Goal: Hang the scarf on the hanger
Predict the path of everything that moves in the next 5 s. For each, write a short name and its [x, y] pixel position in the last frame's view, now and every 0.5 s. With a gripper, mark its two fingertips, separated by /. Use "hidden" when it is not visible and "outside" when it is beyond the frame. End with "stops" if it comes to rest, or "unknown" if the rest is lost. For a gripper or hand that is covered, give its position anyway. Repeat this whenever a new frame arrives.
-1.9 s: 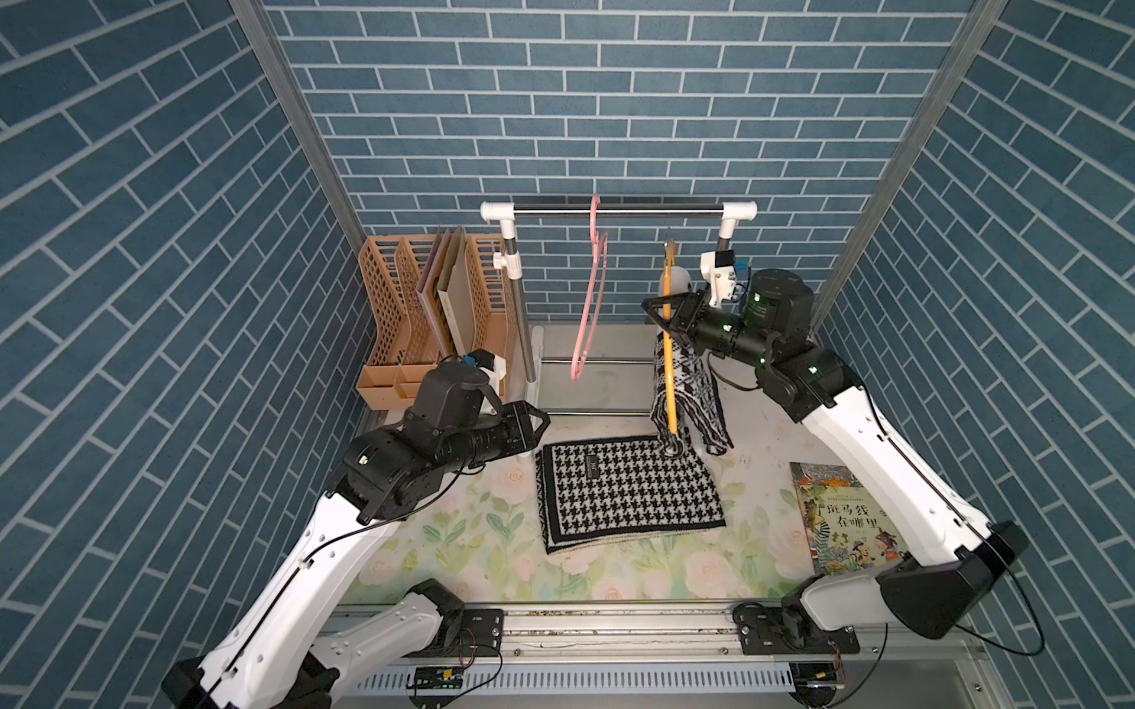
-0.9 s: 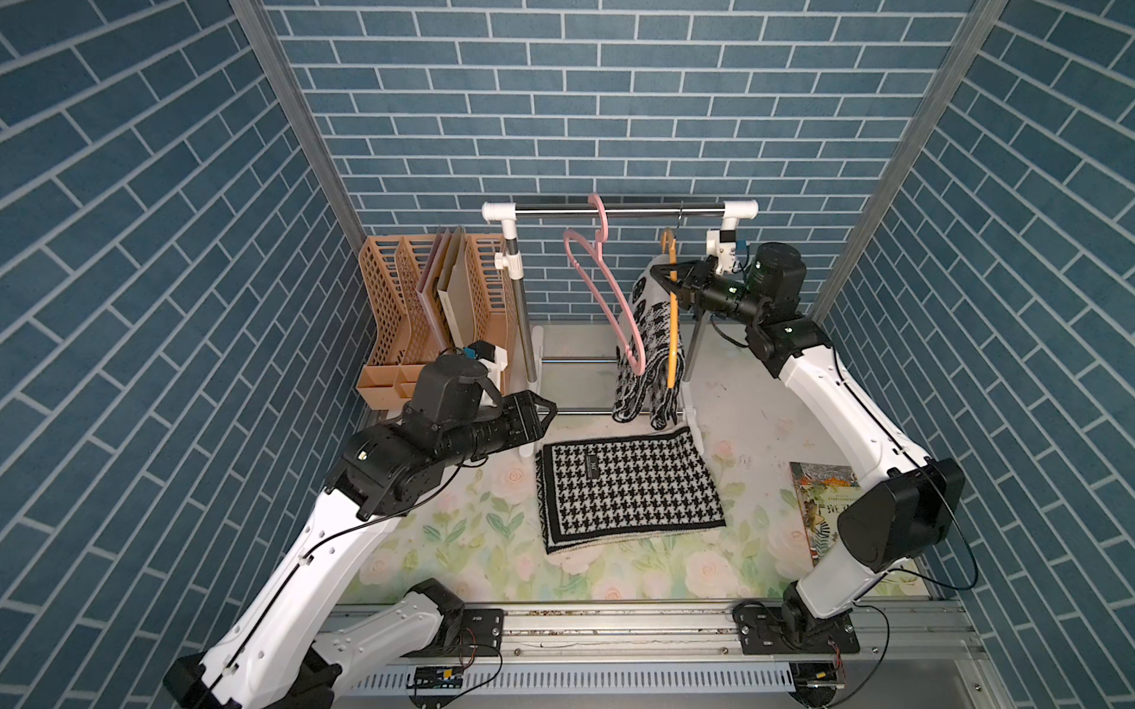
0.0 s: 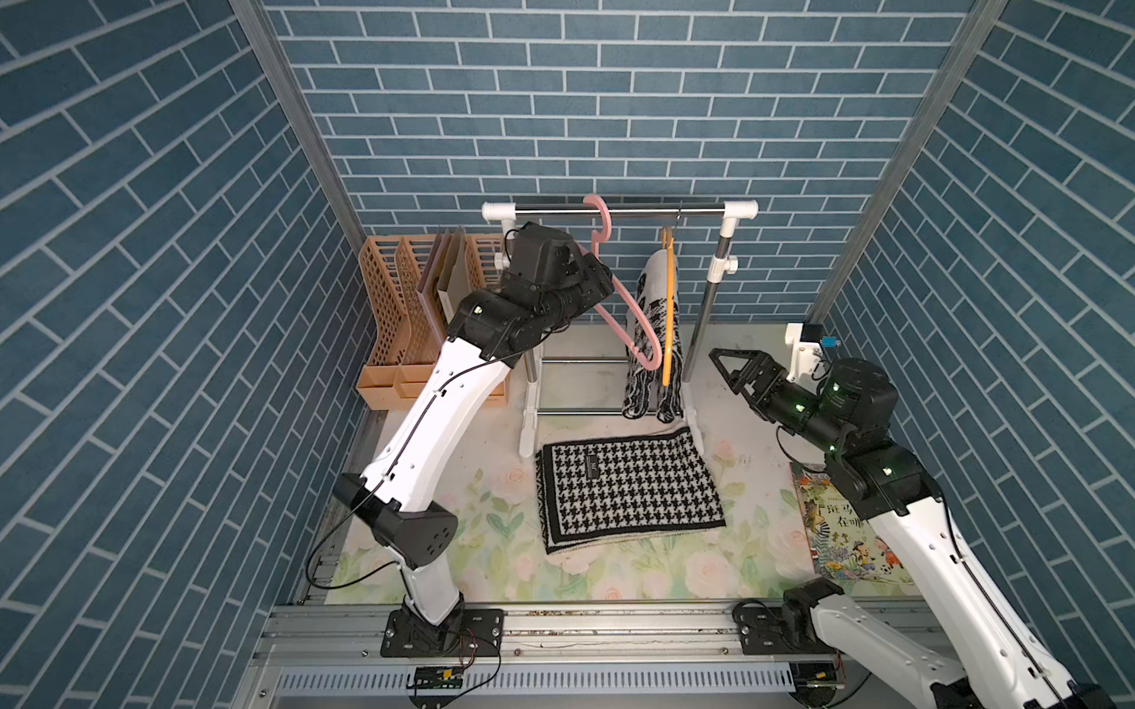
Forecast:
pink hanger: [615, 291] [605, 291] [591, 291] [584, 266] [555, 308] [514, 432] [543, 470] [589, 506] [607, 501] [624, 497] [638, 498]
robot's left gripper: [577, 293]/[608, 271] [594, 285]/[624, 261] [589, 277]/[597, 272] [578, 246]/[582, 244] [547, 285]/[551, 284] [505, 416]/[507, 414] [523, 463]/[525, 460] [582, 496]/[584, 494] [600, 494]/[603, 492] [613, 497]/[615, 495] [624, 498]/[626, 496]
robot's right gripper: [713, 352]/[733, 373] [713, 364]/[733, 382] [711, 383]/[732, 401] [709, 383]/[728, 401] [708, 386]/[726, 405] [706, 407]/[725, 424] [702, 460]/[727, 476] [704, 469]/[732, 485] [700, 481]/[731, 493] [693, 483]/[724, 489] [694, 489]/[719, 494]

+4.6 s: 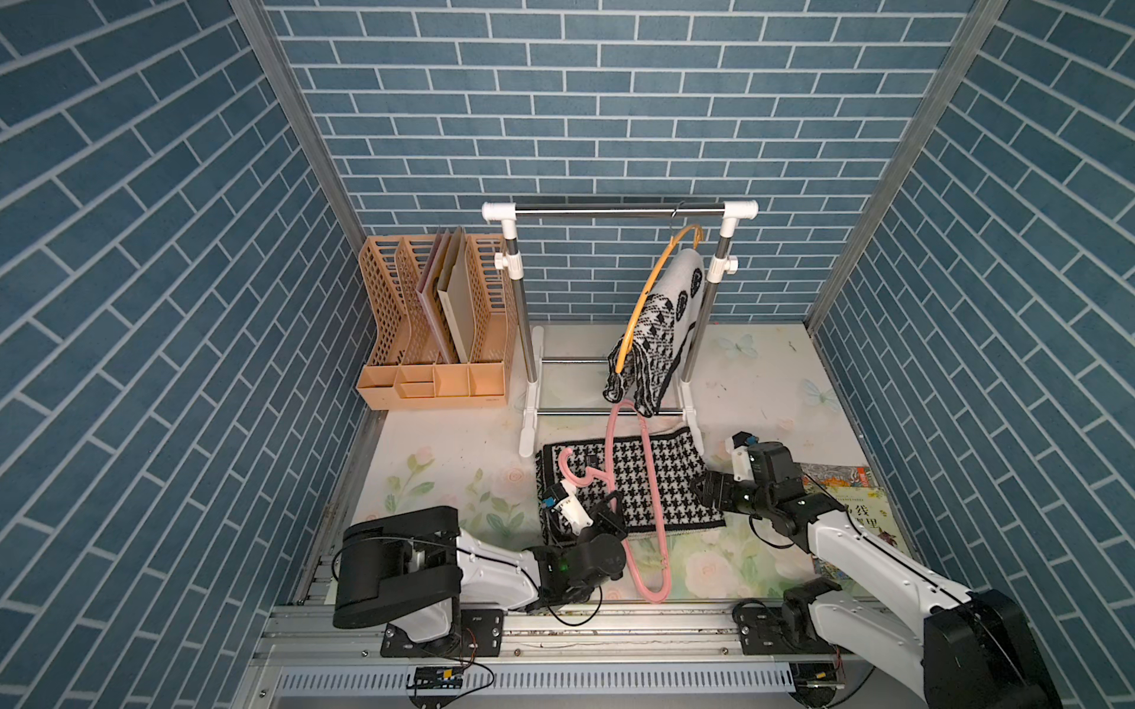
black houndstooth scarf: [628, 487] [628, 487] [627, 486] [622, 482] [609, 488] stops
robot's right gripper: [692, 484]/[722, 490] [693, 491]/[717, 495] [697, 493]/[702, 494] [678, 468]/[679, 468] [636, 502]/[638, 502] [628, 507]/[629, 507] [622, 498]/[639, 493] [621, 497]/[639, 497] [618, 485]/[631, 501] [621, 474]/[632, 486] [634, 475]/[643, 482]

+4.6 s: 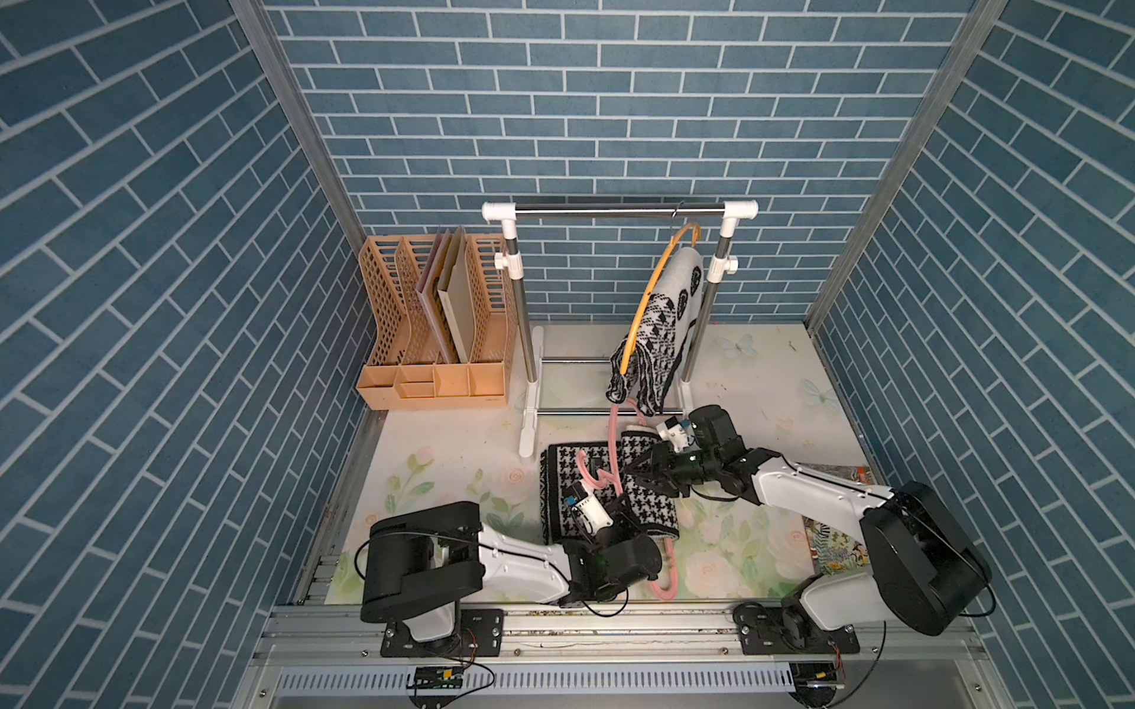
orange hanger: [660, 300] [660, 300] [660, 301] [663, 302] [668, 302] [677, 295] [689, 289] [696, 290] stops
white smiley and check scarf: [660, 331] [660, 331] [660, 331] [661, 331] [661, 330] [661, 330] [674, 330] [682, 331] stops
pink hanger: [635, 495] [637, 495] [638, 496] [659, 495] [680, 495] [687, 495] [698, 496] [705, 496] [708, 496] stops
black houndstooth scarf: [608, 489] [609, 489] [610, 489] [617, 487] [625, 484] [632, 486] [646, 486] [658, 486] stops
metal clothes rack with white joints: [617, 319] [617, 319] [617, 319] [617, 319] [617, 319] [620, 320] [631, 324] [640, 329] stops
robot's left gripper: [623, 498]/[626, 497] [624, 498]/[627, 496] [625, 497]/[628, 495] [661, 484]/[665, 484] [662, 476]/[683, 477] [661, 473]/[695, 480] [668, 469]/[703, 482] [675, 468]/[709, 485] [692, 479]/[712, 489] [703, 475]/[721, 484] [714, 475]/[732, 483]
robot's right gripper: [625, 471]/[635, 482] [637, 473]/[644, 478] [647, 478]/[649, 480] [640, 483]/[644, 486] [652, 475]/[661, 482] [660, 474]/[670, 482] [670, 476]/[686, 488] [677, 477]/[699, 491] [691, 487]/[693, 489] [697, 484]/[698, 484] [709, 481]/[710, 481]

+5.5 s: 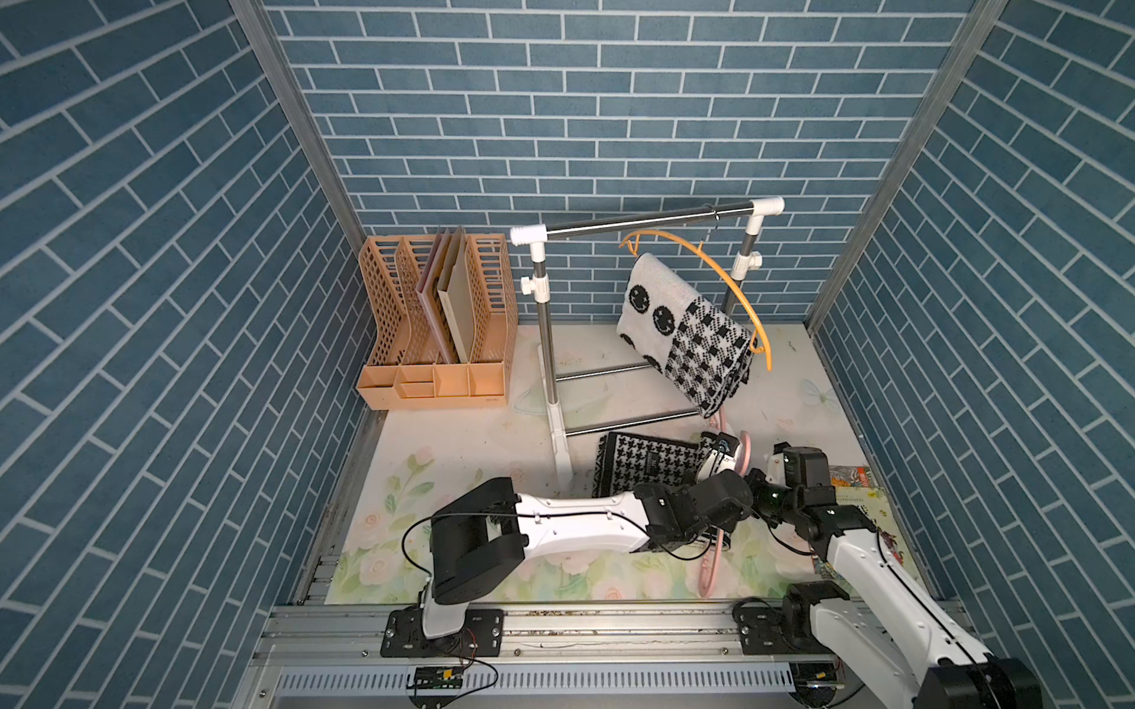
robot's left gripper: [722, 482]/[740, 491] [721, 507]/[749, 525] [735, 496]/[772, 526] [669, 471]/[699, 474] [688, 484]/[714, 488] [697, 483]/[715, 485] [706, 480]/[724, 482] [706, 486]/[717, 488] [714, 476]/[716, 476] [641, 464]/[643, 464] [617, 480]/[618, 480]
robot's right gripper: [724, 487]/[726, 488] [740, 479]/[752, 489] [747, 489]/[765, 505] [737, 502]/[756, 516] [729, 506]/[748, 516] [721, 505]/[738, 514] [719, 507]/[732, 515] [727, 507]/[730, 509] [725, 502]/[728, 504] [712, 497]/[714, 498] [706, 499]/[709, 501]

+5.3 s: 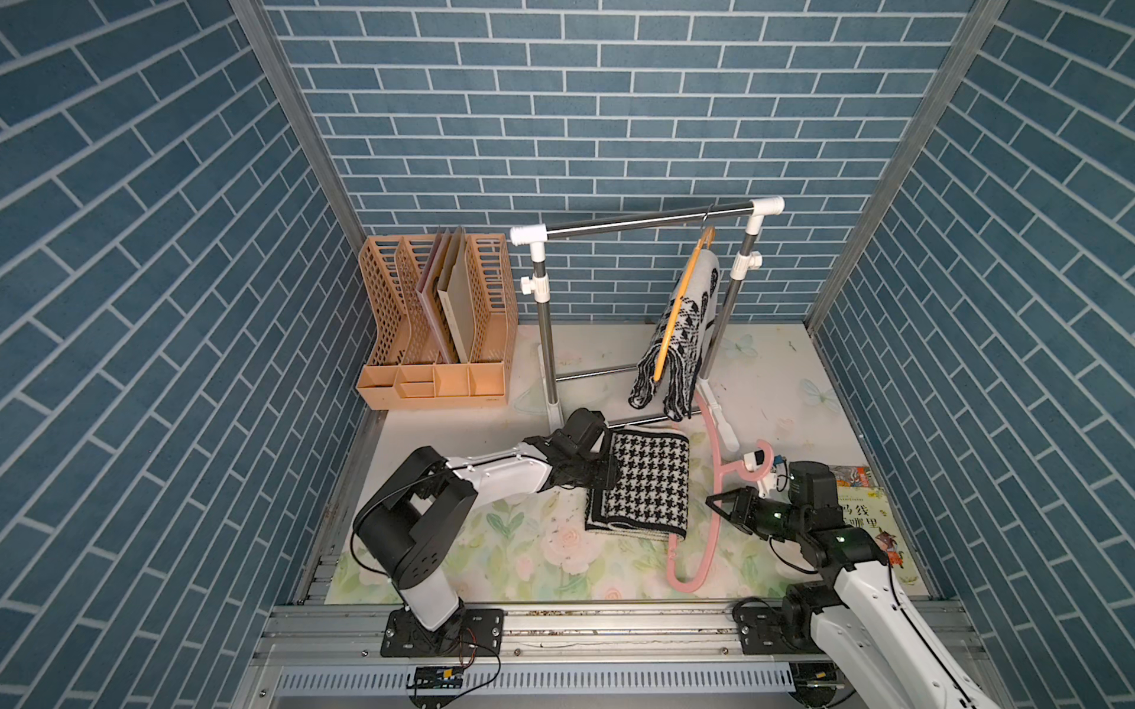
orange hanger: [685, 301] [688, 301] [686, 301] [688, 301] [686, 301] [691, 300] [696, 298] [697, 294] [693, 289] [689, 280] [680, 270]
pink hanger: [708, 491] [725, 479] [741, 512] [729, 501] [686, 477] [636, 407] [611, 347] [598, 310] [599, 289] [604, 274] [605, 254]
black houndstooth scarf: [638, 480] [669, 480] [695, 523] [685, 510] [654, 491] [616, 427] [596, 370] [584, 337] [575, 328] [570, 326] [566, 312]
metal clothes rack with white joints: [644, 331] [644, 331] [644, 331] [644, 331] [644, 331] [644, 331] [644, 331] [644, 331] [644, 331] [641, 323] [636, 309]
robot's left gripper: [599, 474]/[620, 476] [578, 434]/[611, 436] [571, 437]/[604, 436] [559, 438]/[593, 435] [549, 442]/[584, 437] [542, 445]/[577, 440] [533, 452]/[568, 448] [533, 459]/[568, 455] [534, 461]/[569, 458] [536, 463]/[571, 460] [544, 463]/[579, 460]
robot's right gripper: [707, 501]/[709, 503] [721, 486]/[724, 487] [746, 522]/[749, 523] [739, 522]/[742, 522] [708, 492]/[711, 491] [640, 419]/[643, 418] [616, 335]/[620, 335] [603, 321]/[607, 321] [600, 297]/[603, 298] [602, 284]/[605, 285] [603, 257]/[605, 260]

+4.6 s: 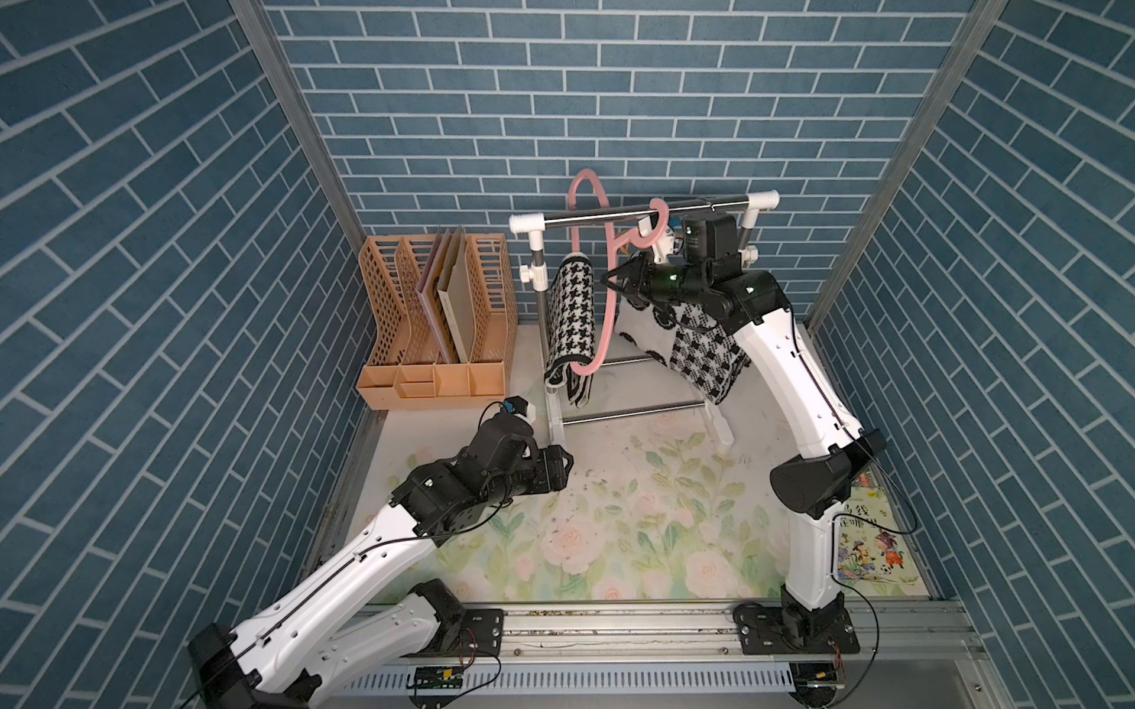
white smiley and check scarf: [685, 326] [672, 312] stops
pink hanger: [605, 271] [605, 250] [605, 245] [607, 253] [610, 262] [617, 266] [623, 265] [611, 267] [598, 270] stops
black houndstooth scarf: [569, 326] [566, 308] [569, 305] [573, 314] [576, 323] [588, 329] [605, 332] [598, 334] [592, 336] [598, 327] [593, 319]
robot's left gripper: [537, 464]/[572, 460] [546, 463]/[580, 460] [564, 371]/[601, 366] [586, 284]/[631, 292] [608, 313]/[635, 318] [618, 319]/[625, 320] [620, 297]/[627, 296] [618, 278]/[624, 274] [610, 302]/[615, 298] [577, 334]/[607, 313] [452, 435]/[500, 427]
robot's right gripper: [602, 278]/[604, 280] [602, 254]/[604, 257] [603, 250]/[604, 253] [614, 266]/[616, 268] [611, 275]/[613, 277] [608, 274]/[613, 279] [632, 297]/[653, 301] [659, 354]/[681, 342] [660, 357]/[682, 345] [668, 372]/[696, 361] [733, 452]/[782, 452]

